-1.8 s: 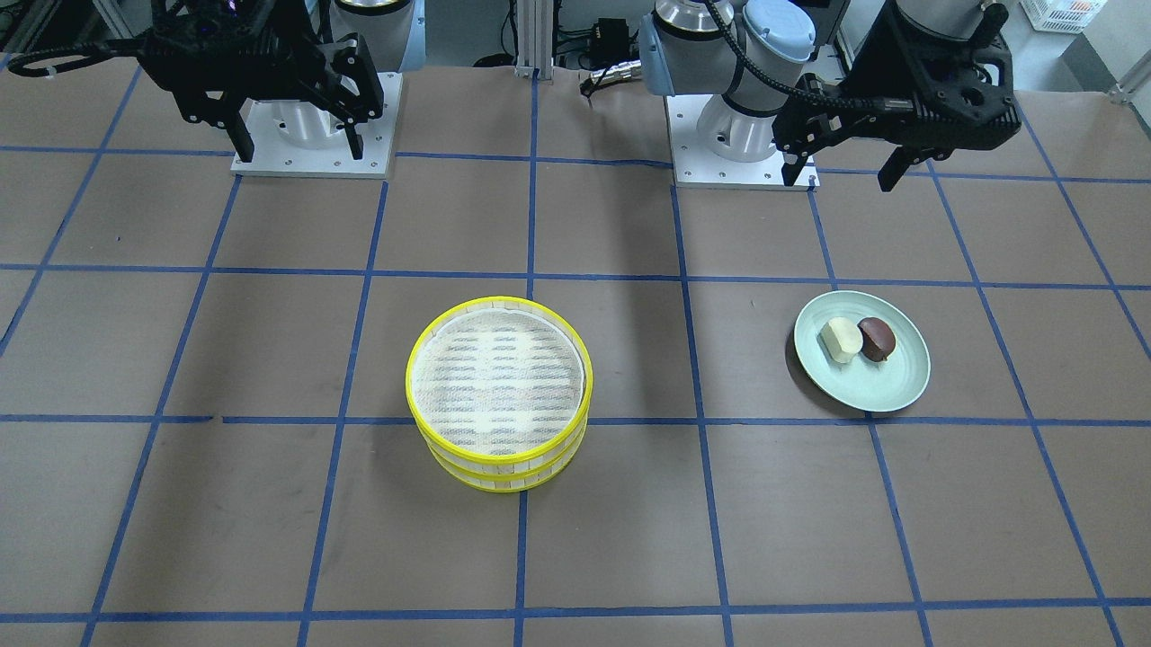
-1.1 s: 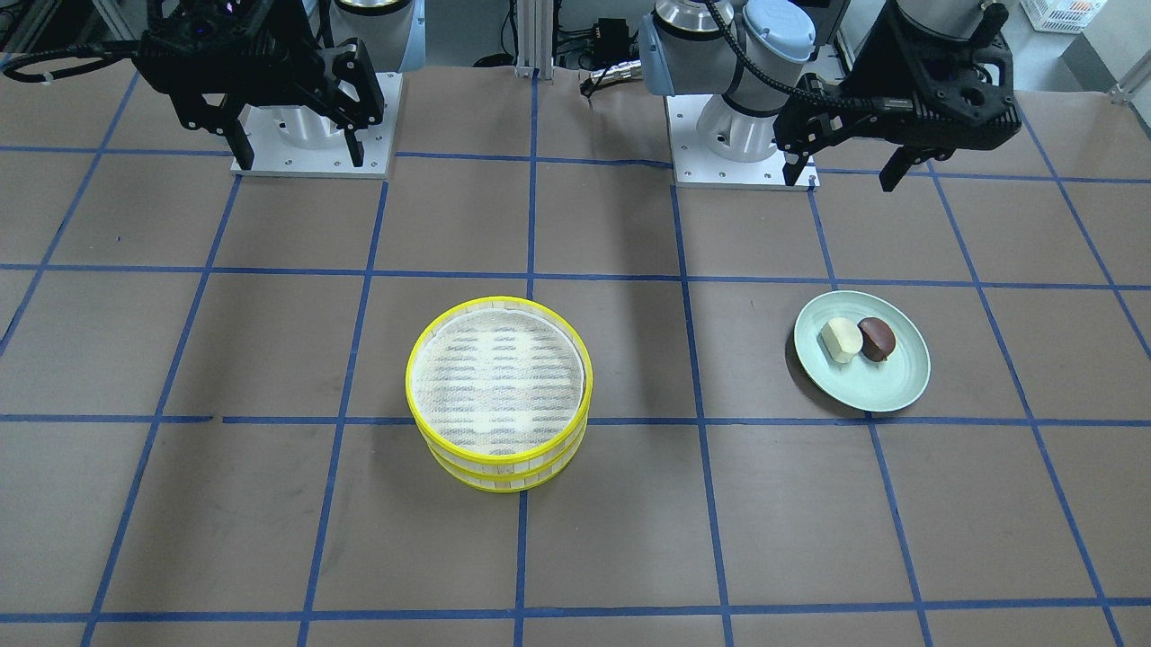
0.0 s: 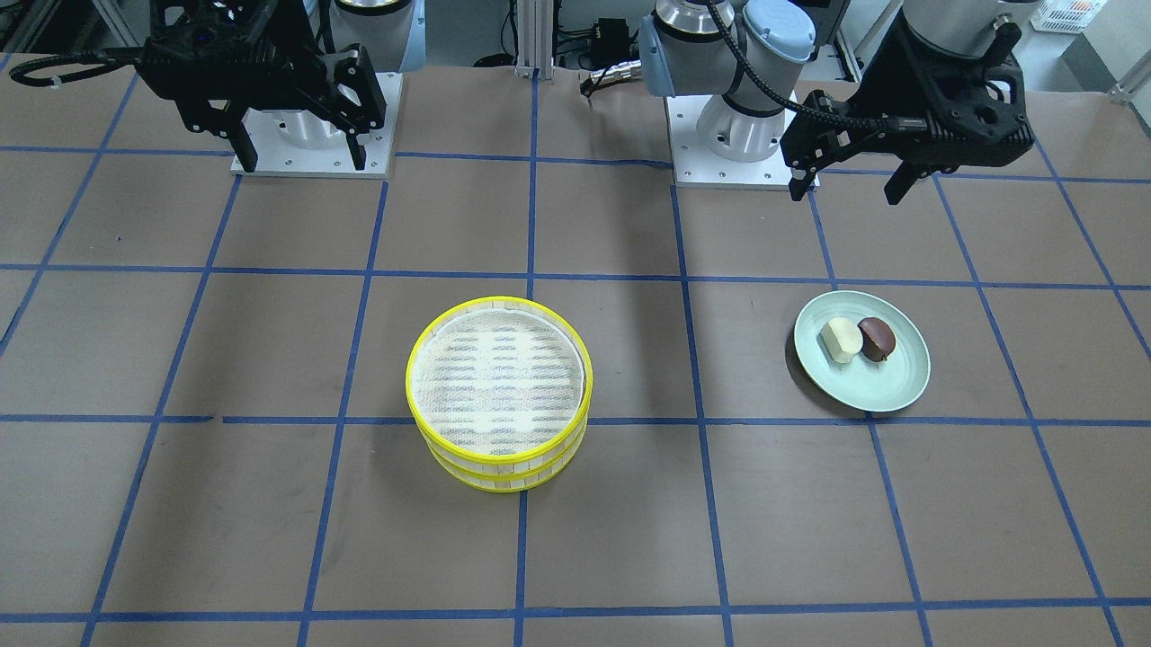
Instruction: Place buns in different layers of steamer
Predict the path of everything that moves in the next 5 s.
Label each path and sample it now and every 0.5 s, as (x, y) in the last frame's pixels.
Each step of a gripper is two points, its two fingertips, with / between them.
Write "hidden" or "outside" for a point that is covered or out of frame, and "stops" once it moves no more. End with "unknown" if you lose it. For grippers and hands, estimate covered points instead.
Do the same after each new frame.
yellow-rimmed steamer layer: (498, 385) (498, 385) (498, 385) (498, 381) (497, 376) (474, 337) (435, 272) (390, 241) (343, 213) (323, 214) (321, 212)
robot's left gripper: (883, 201)/(796, 198) (914, 223)/(831, 226) (913, 291)/(847, 303) (883, 320)/(825, 332) (889, 341)/(839, 345) (882, 354)/(832, 352) (878, 357)/(828, 354) (873, 358)/(825, 355) (865, 359)/(826, 355) (850, 359)/(839, 357) (850, 363)/(848, 362)
robot's right gripper: (358, 166)/(258, 168) (369, 195)/(273, 197) (405, 317)/(322, 318) (437, 363)/(370, 366) (416, 369)/(401, 369) (400, 345)/(393, 345) (336, 258)/(328, 258) (282, 194)/(273, 193) (236, 192)/(227, 192) (216, 192)/(206, 192) (214, 191)/(204, 190)

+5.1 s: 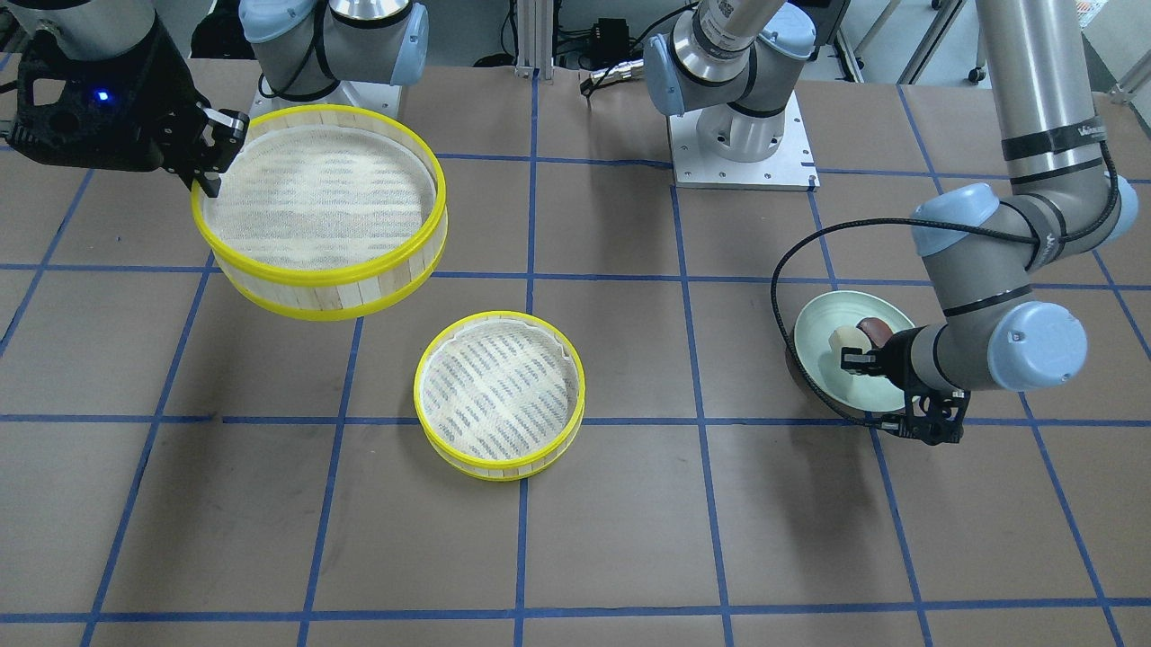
yellow-rimmed steamer layer: (320, 212) (320, 212) (320, 212) (321, 213) (322, 213) (330, 224) (358, 258) (386, 292) (431, 326) (476, 359) (506, 381)
white bun: (847, 343) (800, 364) (742, 378) (659, 380) (576, 382) (520, 388) (528, 405) (536, 421) hidden hidden hidden
robot's left gripper: (855, 366)/(852, 366) (846, 385)/(844, 385) (748, 397)/(746, 396) (625, 395)/(623, 395) (552, 395)/(550, 395) (544, 403)/(522, 398) (658, 422)/(591, 417) (824, 407)/(759, 415) (916, 361)/(858, 375) (907, 334)/(853, 351) (900, 328)/(849, 345)
robot's right gripper: (214, 191)/(204, 190) (214, 191)/(204, 190) (213, 191)/(204, 191) (214, 191)/(205, 191) (215, 192)/(206, 191) (214, 192)/(205, 191) (216, 197)/(207, 196) (295, 280)/(286, 280) (398, 339)/(390, 339) (416, 366)/(409, 366) (419, 372)/(412, 372)

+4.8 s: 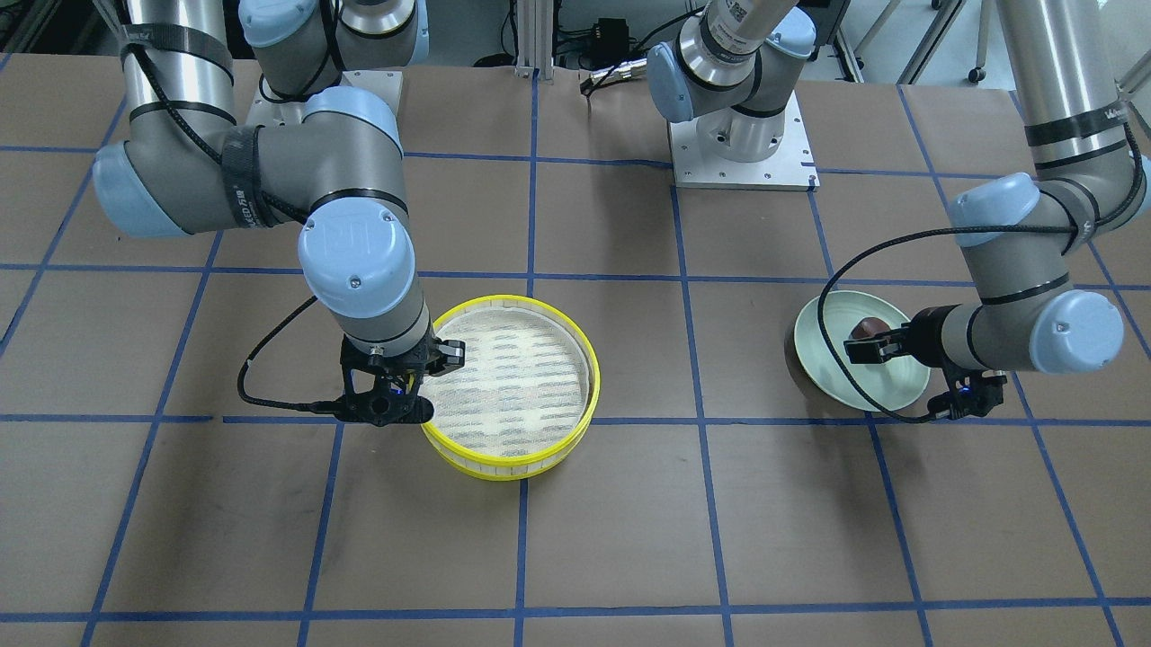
brown bun: (872, 336) (872, 336) (873, 344) (873, 354) (870, 368) (817, 381) (700, 383) (583, 371) (516, 358) (496, 375) (476, 393)
robot's left gripper: (901, 330)/(848, 347) (899, 330)/(849, 347) (878, 346)/(851, 356) (887, 367)/(878, 370) (892, 385)/(886, 387) (845, 390)/(838, 392) (702, 396)/(694, 399) (592, 383)/(585, 385) (528, 371)/(521, 373) (541, 355)/(489, 369) (621, 382)/(558, 381)
robot's right gripper: (419, 374)/(412, 374) (418, 367)/(411, 367) (414, 369)/(407, 368) (413, 370)/(406, 370) (431, 355)/(377, 355) (391, 235)/(301, 231) (367, 187)/(273, 182) (368, 187)/(275, 182) (369, 187)/(275, 182) (367, 188)/(274, 183) (367, 207)/(272, 203)

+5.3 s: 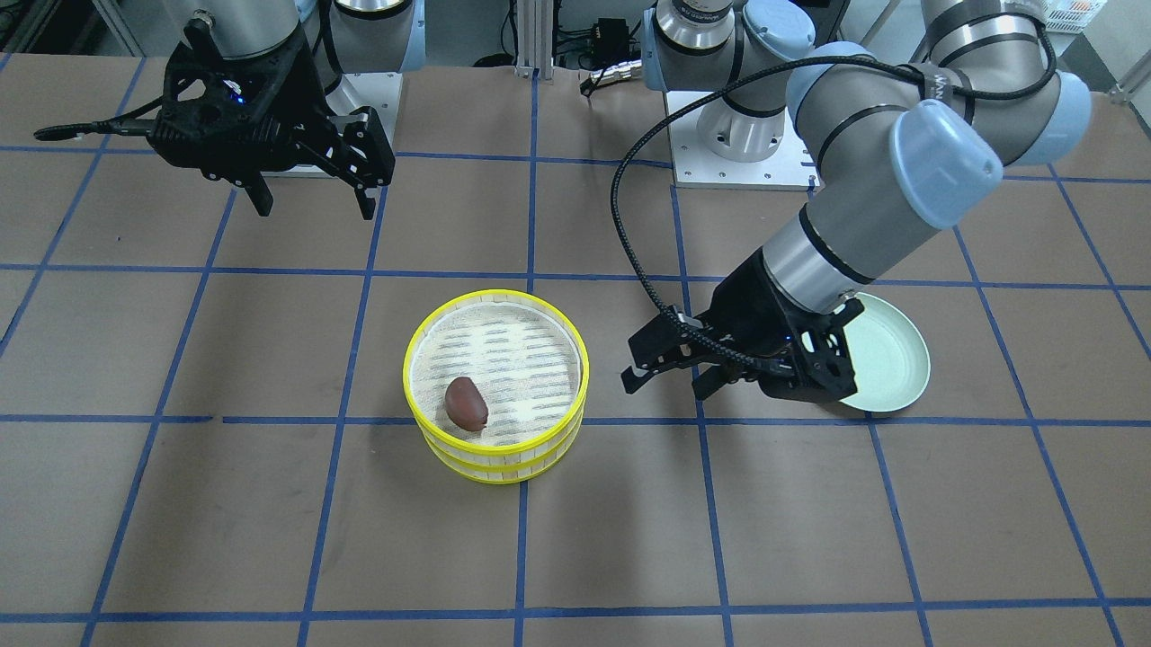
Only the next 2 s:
robot's left gripper: (689, 393)/(624, 387) (816, 331)/(736, 326) (885, 245)/(798, 243) (903, 208)/(814, 210) (869, 208)/(784, 206)

